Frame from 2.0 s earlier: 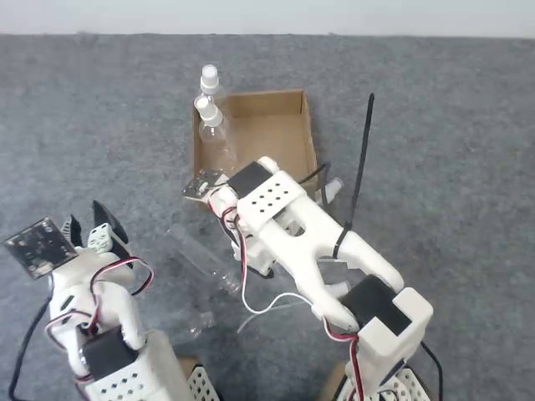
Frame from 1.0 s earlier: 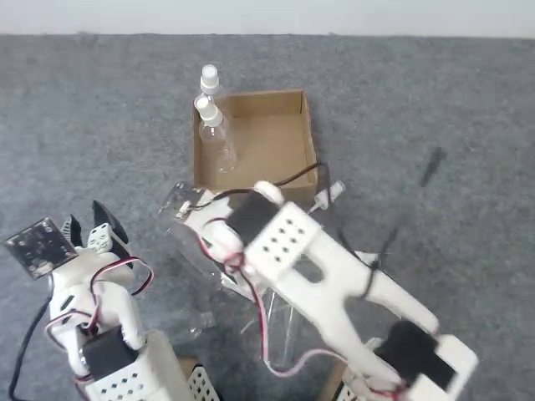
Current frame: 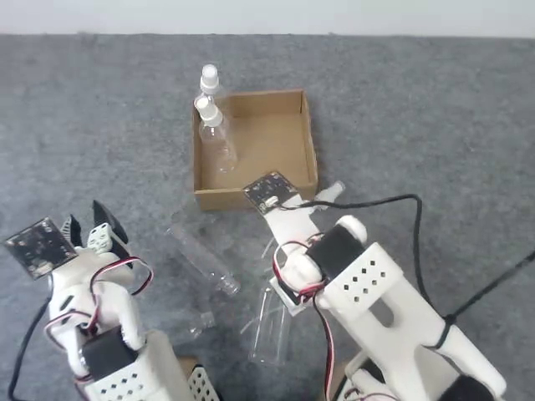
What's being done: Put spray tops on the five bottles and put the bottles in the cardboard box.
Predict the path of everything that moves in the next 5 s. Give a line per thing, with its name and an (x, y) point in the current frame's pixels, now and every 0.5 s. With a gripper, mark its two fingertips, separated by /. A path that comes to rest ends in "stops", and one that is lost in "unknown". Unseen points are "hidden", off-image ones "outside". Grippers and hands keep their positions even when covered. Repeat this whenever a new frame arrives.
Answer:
right gripper: (282, 283)/(320, 267) (265, 295)/(306, 285) (249, 317)/(293, 307) (252, 314)/(292, 305) (262, 300)/(299, 287) (273, 285)/(306, 268) (278, 274)/(309, 255) (274, 269)/(305, 250) (271, 263)/(303, 245) (270, 261)/(302, 243) (280, 261)/(313, 243)

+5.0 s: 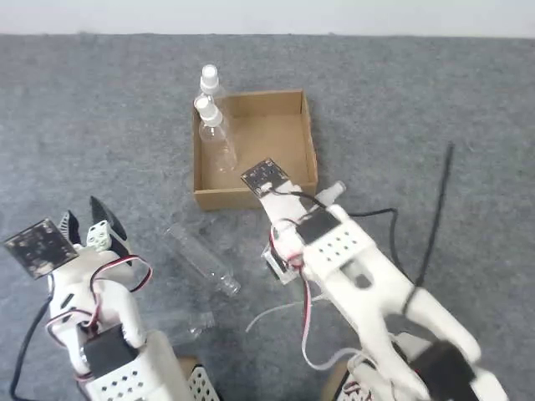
clear plastic bottle: hidden (317, 240) (345, 212) (390, 194) (414, 187) (421, 187) (438, 185) (450, 184) (461, 186) (489, 190) (492, 191)
left gripper: (69, 211)/(91, 196) (70, 210)/(92, 196) (78, 208)/(100, 194) (98, 202)/(121, 192) (121, 195)/(146, 189) (153, 190)/(180, 189) (199, 197)/(227, 201) (261, 226)/(287, 240) (297, 254)/(320, 275) (314, 253)/(331, 278) (319, 269)/(332, 298)
right gripper: (280, 261)/(313, 243) (298, 244)/(336, 230) (320, 217)/(362, 207) (364, 189)/(409, 189) (390, 176)/(435, 182) (399, 175)/(443, 183) (416, 171)/(459, 183) (428, 169)/(472, 185) (439, 170)/(482, 187) (468, 173)/(509, 194) (471, 174)/(512, 195)

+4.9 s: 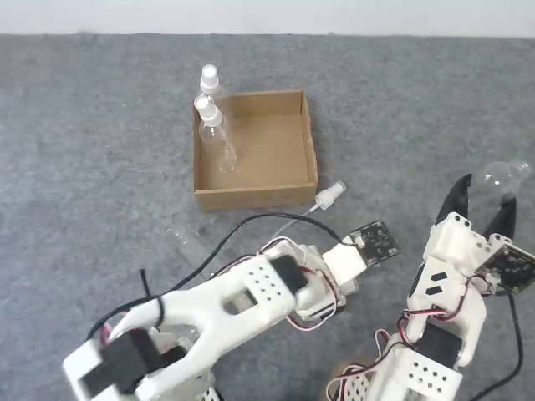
clear plastic bottle: (492, 191) (492, 191) (492, 191) (493, 191) (493, 190) (493, 190) (492, 190) (481, 186) (449, 183) (417, 179) (381, 178)
white spray top with tube: (315, 299) (313, 298) (311, 291) (310, 288) (308, 280) hidden hidden hidden hidden hidden (241, 221)
white spray top with tube: (336, 260) hidden (341, 234) stops
left gripper: (318, 268)/(332, 297) (322, 272)/(334, 300) (319, 263)/(331, 290) (318, 258)/(330, 286) (318, 259)/(328, 280) (321, 261)/(328, 277) (315, 260)/(321, 273) (297, 252)/(306, 264) (279, 231)/(293, 243) (260, 211)/(281, 223) (242, 194)/(269, 206)
right gripper: (471, 174)/(512, 195) (471, 174)/(512, 195) (471, 174)/(512, 195) (472, 173)/(512, 195) (472, 173)/(512, 195) (472, 173)/(512, 195) (471, 173)/(511, 194) (459, 171)/(500, 190) (426, 170)/(469, 181) (393, 169)/(438, 173) (355, 172)/(401, 166)

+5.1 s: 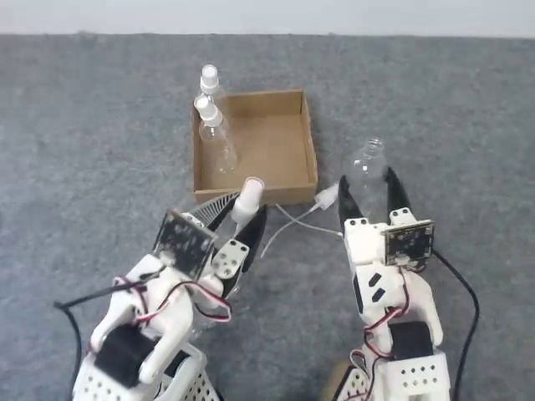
clear plastic bottle: (369, 180) (343, 184) (323, 191) (309, 201) (295, 211) (281, 221) (283, 220) (283, 221) (276, 230) (264, 240) (260, 243)
white spray top with tube: (239, 221) (232, 224) (180, 190) (170, 188) (161, 186) (151, 184) (136, 177) (125, 171) (126, 171) (132, 171) (142, 170)
left gripper: (240, 194)/(267, 205) (228, 196)/(259, 206) (158, 165)/(190, 160) (149, 166)/(179, 158) (139, 167)/(167, 156) (130, 167)/(156, 155) (111, 162)/(140, 147) (96, 159)/(127, 141) (98, 159)/(127, 140) (104, 157)/(132, 140) (115, 155)/(142, 139)
right gripper: (344, 175)/(389, 166) (318, 184)/(362, 168) (298, 191)/(340, 172) (285, 203)/(325, 181) (272, 215)/(311, 190) (259, 226)/(296, 199) (261, 225)/(298, 198) (261, 227)/(297, 199) (251, 237)/(284, 205) (242, 249)/(271, 213) (238, 253)/(266, 216)

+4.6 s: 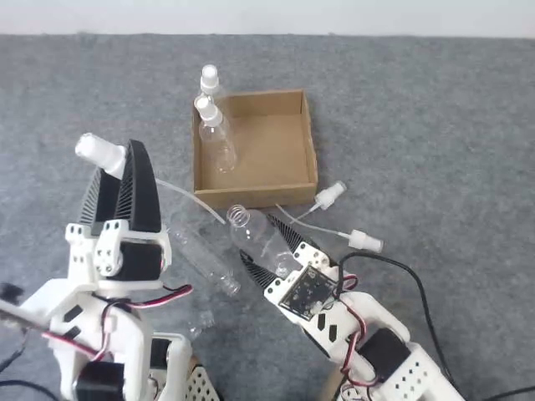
clear plastic bottle: (262, 242) (260, 243) (258, 244) (258, 244) (260, 243) (263, 240) (267, 236) (268, 236) (271, 234) (275, 231) (277, 230)
white spray top with tube: (133, 171) (144, 170) (155, 168) (166, 170) (179, 174) (193, 179) (208, 185) (226, 194) (240, 202) (251, 206) (255, 208)
left gripper: (105, 157)/(133, 140) (117, 155)/(144, 138) (128, 153)/(156, 137) (142, 154)/(170, 141) (156, 157)/(185, 146) (170, 162)/(200, 153) (184, 167)/(214, 160) (203, 172)/(234, 168) (218, 177)/(250, 175) (230, 181)/(262, 181) (234, 182)/(267, 183)
right gripper: (240, 251)/(268, 215) (238, 253)/(266, 216) (236, 254)/(263, 217) (236, 254)/(263, 217) (238, 253)/(264, 215) (241, 250)/(268, 212) (245, 245)/(274, 209) (245, 245)/(274, 209) (247, 243)/(277, 208) (251, 239)/(282, 206) (252, 238)/(283, 205)

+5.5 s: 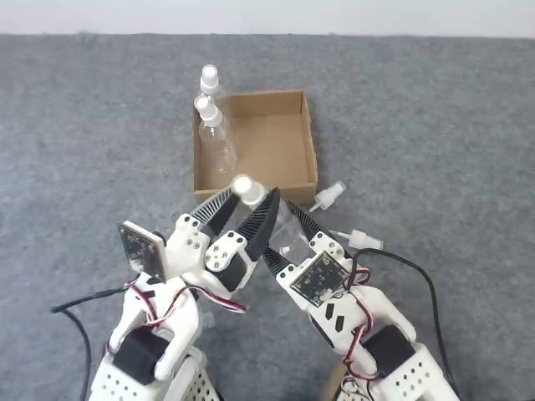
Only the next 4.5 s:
clear plastic bottle: (280, 228) (281, 228) (281, 228) (282, 228) (286, 229) (287, 225) (283, 218) (283, 214) (283, 214) (304, 208)
white spray top with tube: (267, 210) (272, 213) (271, 213) (273, 214) (282, 216) (294, 223) (294, 226) (291, 222) (291, 222) (310, 214)
left gripper: (237, 185)/(278, 187) (221, 179)/(257, 184) (194, 171)/(230, 170) (196, 168)/(231, 169) (229, 174)/(263, 182) (260, 188)/(291, 203) (258, 190)/(290, 206) (235, 182)/(269, 190) (155, 155)/(191, 152) (89, 192)/(120, 176)
right gripper: (257, 235)/(287, 201) (257, 233)/(288, 200) (257, 233)/(288, 200) (258, 232)/(289, 200) (261, 231)/(292, 199) (260, 231)/(292, 200) (262, 229)/(293, 199) (266, 226)/(298, 196) (266, 226)/(298, 196) (284, 217)/(320, 190)

